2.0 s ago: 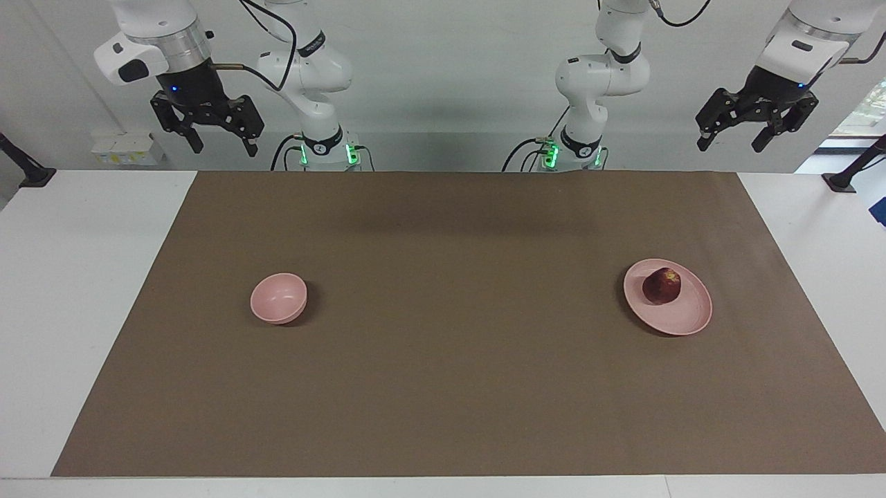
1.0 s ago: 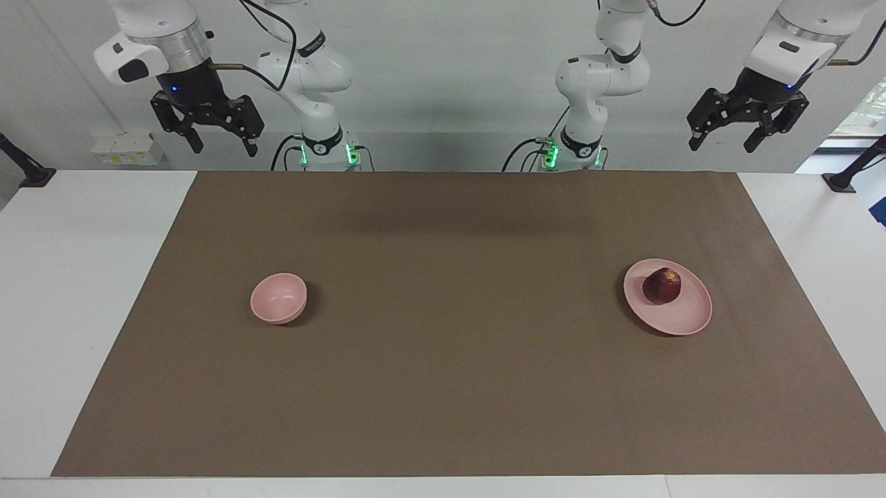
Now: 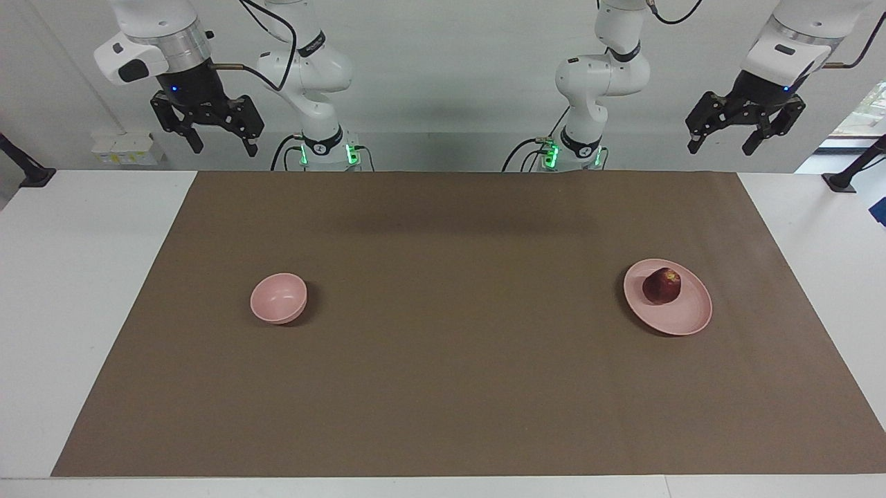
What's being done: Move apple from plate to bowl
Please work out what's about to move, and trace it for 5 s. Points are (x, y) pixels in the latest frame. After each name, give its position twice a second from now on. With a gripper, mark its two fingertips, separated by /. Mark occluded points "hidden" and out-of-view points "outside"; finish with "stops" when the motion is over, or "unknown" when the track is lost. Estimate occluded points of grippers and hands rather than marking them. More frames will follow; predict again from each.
robot's left gripper: (694, 150)/(745, 151) (693, 150)/(744, 151) (700, 150)/(750, 150) (700, 150)/(750, 150) (697, 148)/(747, 148) (700, 172)/(749, 172) (686, 222)/(732, 223) (666, 249)/(708, 251) (648, 274)/(688, 277) (644, 280)/(681, 282) (651, 286)/(675, 286)

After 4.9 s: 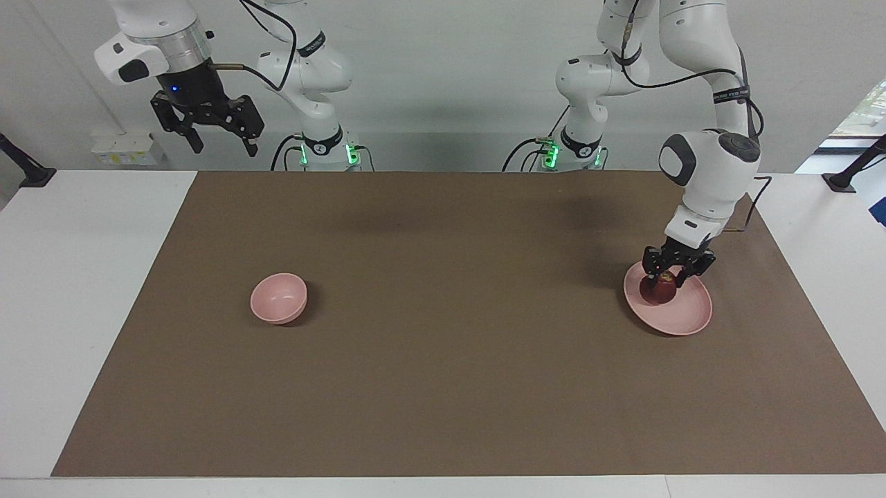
dark red apple: (659, 288) (660, 285) (633, 284) (561, 274) (497, 260) (474, 251) (466, 243) (461, 240) (430, 239) (352, 260) (284, 288)
robot's left gripper: (651, 286)/(675, 286) (658, 287)/(683, 288) (630, 279)/(652, 282) (564, 268)/(579, 275) (496, 250)/(510, 260) (474, 240)/(489, 251) (465, 228)/(480, 242) (461, 226)/(476, 240) (463, 213)/(485, 237) (502, 238)/(523, 259) (511, 252)/(543, 268)
robot's right gripper: (202, 149)/(252, 153) (225, 155)/(274, 155) (324, 196)/(366, 198) (406, 227)/(440, 237) (450, 244)/(470, 266) (451, 246)/(469, 268) (452, 245)/(470, 265) (452, 246)/(467, 263) (428, 245)/(442, 263) (339, 273)/(359, 285) (265, 302)/(292, 307)

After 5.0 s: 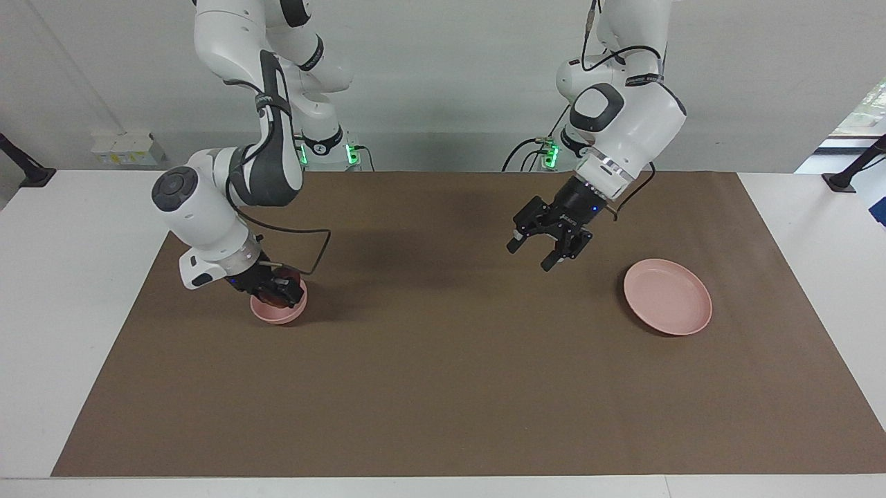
robot's left gripper: (511, 252)/(542, 268) (525, 260)/(564, 272) (547, 267)/(590, 276) (592, 272)/(638, 276) (649, 232)/(700, 238) (684, 180)/(738, 184) (682, 174)/(736, 178) (685, 168)/(739, 172) (689, 168)/(743, 172) stops
robot's right gripper: (267, 300)/(293, 306) (266, 307)/(293, 312) (266, 310)/(292, 314) (268, 311)/(294, 316) (269, 309)/(295, 314) (265, 305)/(291, 310) (261, 302)/(295, 308) (245, 291)/(283, 297) (225, 222)/(271, 227) (221, 171)/(271, 175) (190, 136)/(243, 138)

